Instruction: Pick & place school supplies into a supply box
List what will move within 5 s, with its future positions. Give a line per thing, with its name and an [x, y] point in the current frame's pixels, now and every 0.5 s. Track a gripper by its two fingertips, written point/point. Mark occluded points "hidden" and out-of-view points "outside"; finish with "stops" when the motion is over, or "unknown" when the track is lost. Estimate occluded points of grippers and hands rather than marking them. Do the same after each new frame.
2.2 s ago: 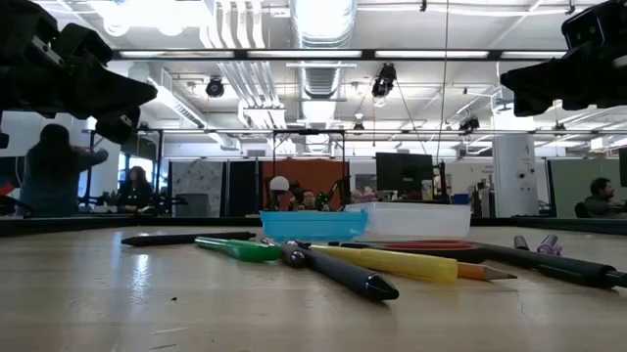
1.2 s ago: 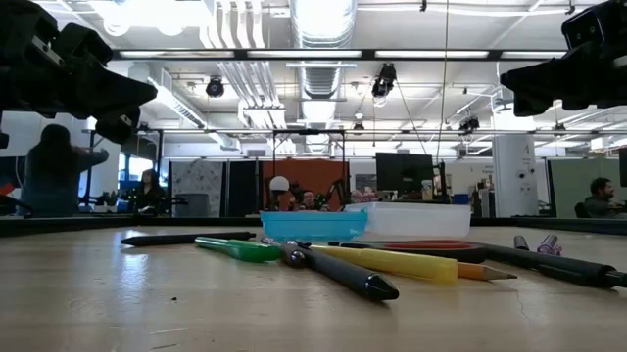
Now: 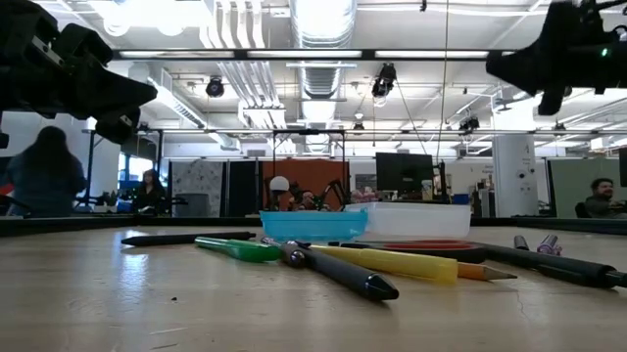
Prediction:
red and black scissors: [411, 249] [411, 249] [411, 249] [411, 249] [411, 249] [405, 249] [431, 247] [426, 247] [414, 246] [428, 214] [467, 128]
translucent purple pen: [549, 245] [549, 245] [549, 245] [549, 245] [549, 245] [549, 245] [555, 246] [559, 246] [559, 246] [566, 246] [586, 245]
black pen: [521, 244] [521, 244] [521, 244] [521, 244] [521, 244] [521, 244] [532, 245] [535, 245] [535, 245] [545, 246] [574, 246]
thick black pen with clip: [551, 265] [551, 265] [551, 265] [551, 265] [551, 265] [551, 265] [566, 265] [563, 265] [556, 264] [569, 264] [605, 263]
robot's right gripper: [486, 65]/[486, 68] [476, 83]/[476, 88] [424, 86]/[425, 91] [418, 126]/[425, 141] [437, 177]/[430, 189] [406, 239]/[409, 242] [426, 208]/[431, 209] [457, 239]/[460, 236] [455, 272]/[457, 268] [489, 223]/[489, 224] [469, 136]/[474, 139]

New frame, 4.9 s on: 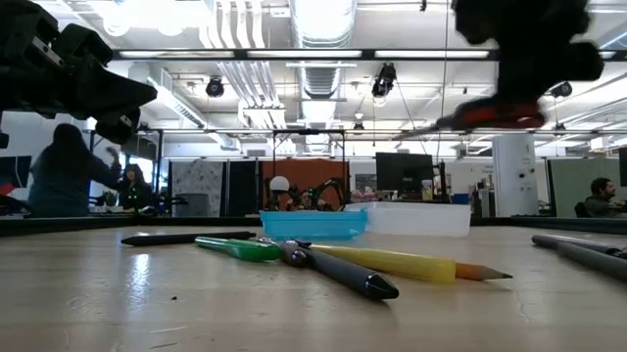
red and black scissors: [478, 118] [421, 169] [415, 204] [408, 223] [406, 229] stops
translucent purple pen: [586, 245] [586, 245] [586, 245] [586, 245] [586, 245] [586, 245] [589, 245] [581, 229] [488, 177] [388, 170] [376, 192]
black pen: [574, 246] [574, 246] [574, 246] [574, 246] [574, 246] [574, 246] [573, 247] [566, 247] [555, 246] stops
clear supply box with blue lid: [365, 221] [365, 221] [358, 221] [352, 221] stops
robot's right gripper: [491, 121]/[496, 124] [421, 171]/[425, 172] [420, 213]/[424, 214] [402, 196]/[414, 198] [496, 185]/[514, 188] [564, 207]/[597, 209] [587, 253]/[609, 251] [595, 257]/[597, 257] [463, 160]/[464, 161] [363, 159]/[364, 160] [372, 197]/[383, 200]

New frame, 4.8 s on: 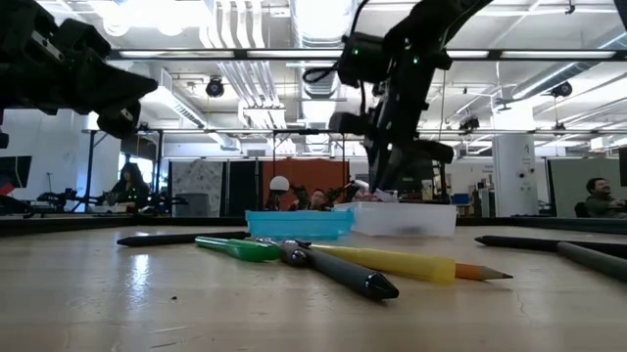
slim black pen: [183, 239] [183, 239] [183, 239] [183, 239] [183, 239] [183, 239] [183, 239] [183, 239] [185, 239] [162, 211] [285, 146]
robot's left gripper: [155, 93]/[155, 93] [157, 77]/[157, 77] [170, 77]/[170, 77] [170, 55]/[170, 55] [184, 109]/[189, 98] [168, 145]/[176, 138] [190, 178]/[198, 174] [201, 224]/[211, 223] [194, 262]/[198, 263] [165, 227]/[166, 227] [300, 129]/[301, 128]
robot's right gripper: [373, 193]/[376, 194] [366, 173]/[386, 179] [377, 132]/[396, 140] [395, 107]/[412, 115] [429, 112]/[442, 117] [457, 138]/[470, 143] [458, 147]/[470, 150] [451, 144]/[463, 148] [446, 141]/[458, 145] [445, 138]/[458, 142] [437, 124]/[451, 128]

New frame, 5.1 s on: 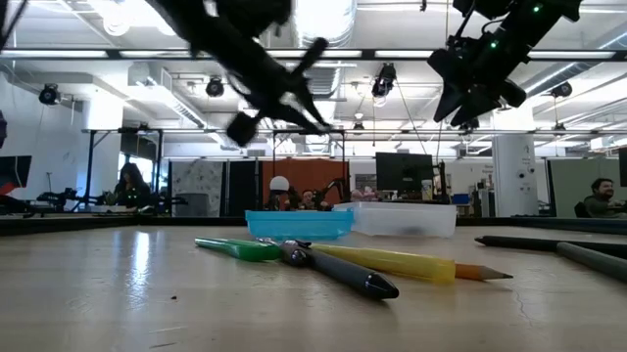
slim black pen: [317, 131] [387, 171] hidden hidden hidden hidden hidden hidden hidden hidden hidden
green pen: [240, 249] [240, 249] [240, 249] [240, 249] [240, 249] [244, 248] [252, 231] [272, 173] [358, 184] [384, 211] hidden
dark pen with metallic tip: [285, 251] [285, 251] [285, 251] [285, 251] [285, 251] [296, 251] [320, 249] [327, 246] stops
dark grey stylus pen: [347, 273] [347, 273] [347, 273] [347, 273] [347, 273] [355, 271] [374, 265] [379, 261] stops
yellow highlighter: [385, 262] [385, 262] [385, 262] [385, 262] [385, 262] [387, 262] [393, 262] [407, 260] stops
robot's left gripper: [330, 130]/[331, 130] [390, 172]/[392, 170] [380, 182]/[390, 175] [289, 150]/[286, 142] [236, 220]/[223, 218] [229, 256]/[214, 257] [217, 264]/[214, 265] [277, 165]/[276, 165] [346, 186]/[345, 187] [384, 207]/[381, 210] [364, 161]/[362, 164]
robot's right gripper: [436, 122]/[450, 126] [443, 120]/[457, 124] [449, 115]/[462, 119] [451, 121]/[461, 123] [454, 131]/[464, 132] [459, 139]/[468, 140] [459, 139]/[468, 140] [453, 133]/[463, 134] [467, 123]/[477, 126] [486, 134]/[495, 139] [497, 142]/[504, 150]

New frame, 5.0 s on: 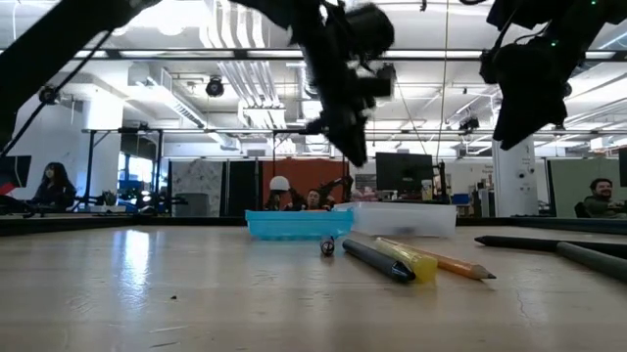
black pen: [555, 246] [555, 246] [555, 246] [553, 243] [549, 237] [545, 231] [460, 182] [409, 167] [386, 182] [382, 205] hidden
robot's left gripper: [364, 161]/[362, 164] [321, 120]/[319, 120] [271, 122]/[268, 123] [264, 123]/[260, 124] [263, 123]/[260, 124] [266, 129]/[264, 130] stops
robot's right gripper: [497, 142]/[504, 150] [521, 168]/[538, 177] [531, 206]/[553, 209] [539, 249]/[559, 245] [552, 262]/[556, 261] [514, 226]/[514, 226] [447, 167]/[448, 168] [398, 168]/[399, 169] [379, 180]/[380, 181] [377, 201]/[384, 204] [441, 160]/[436, 163]

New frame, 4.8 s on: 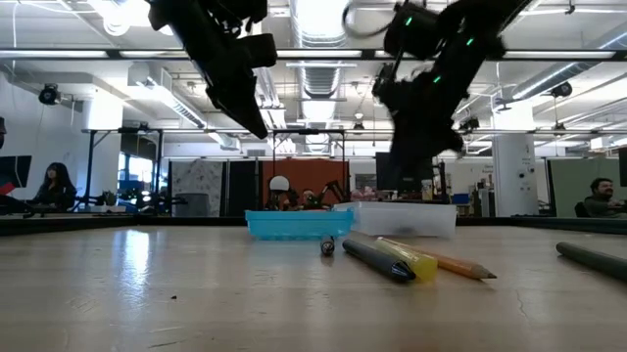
dark pen with metallic tip: [327, 246] [327, 246] [327, 246] [327, 246] [336, 243] [334, 242] [398, 144] [380, 213] hidden hidden hidden
dark grey stylus pen: [379, 261] [379, 261] [379, 261] [379, 261] [388, 261] stops
orange wooden pencil: [439, 261] [439, 261] [439, 261] [439, 261] [451, 260] [465, 259] [472, 259] [472, 259] [472, 259] [472, 259] [446, 258]
thick black pen with clip: [605, 263] [605, 263] [605, 263] [605, 263] [605, 263] [605, 263] [605, 263] [605, 263] [605, 263] [605, 263] [560, 255]
robot's left gripper: [267, 135]/[268, 134] [263, 154]/[252, 156] [322, 194]/[308, 200] [345, 214]/[330, 220] [330, 245]/[315, 250] [313, 250]/[310, 251] [377, 155]/[375, 157] [378, 214]/[376, 215] [380, 166]/[373, 172] [345, 126]/[338, 129] [328, 123]/[320, 124]
robot's right gripper: [391, 169]/[400, 175] [497, 167]/[478, 169] [566, 173]/[533, 174] [587, 168]/[551, 170] [595, 177]/[558, 178] [603, 189]/[567, 189] [585, 178]/[556, 178] [577, 160]/[552, 162] [581, 160]/[543, 162] [611, 218]/[551, 217] [595, 271]/[569, 268]

